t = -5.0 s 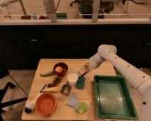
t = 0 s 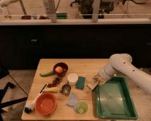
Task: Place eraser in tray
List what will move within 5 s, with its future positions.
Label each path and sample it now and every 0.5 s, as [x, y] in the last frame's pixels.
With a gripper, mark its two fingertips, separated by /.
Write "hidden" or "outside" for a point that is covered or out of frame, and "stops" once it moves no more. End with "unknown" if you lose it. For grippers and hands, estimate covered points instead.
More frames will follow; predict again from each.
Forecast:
wooden eraser: [94, 85] [94, 86] [94, 86] [94, 87] [94, 88] [94, 89] [94, 89] [94, 89] [94, 90] [96, 91] [99, 91]
robot's right gripper: [96, 82]/[95, 80] [96, 83]/[95, 82] [97, 84]/[96, 83] [98, 85]/[96, 84] [98, 85]/[97, 83] [98, 86]/[96, 84] [97, 86]/[96, 85] [97, 87]/[95, 86] [96, 87]/[94, 86] [97, 88]/[96, 86] [101, 88]/[99, 87]

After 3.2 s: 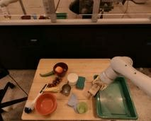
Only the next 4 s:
wooden eraser: [94, 90] [94, 89] [94, 90] [97, 91] [100, 92] [104, 94] [108, 96] [109, 98] [110, 99]
robot's right gripper: [97, 87]/[96, 85] [97, 87]/[95, 85] [97, 88]/[95, 87] [99, 88]/[97, 87] [102, 89]/[100, 88] [107, 91]/[105, 90] [112, 95]/[106, 91] [119, 99]/[103, 90] [119, 100]/[103, 91]

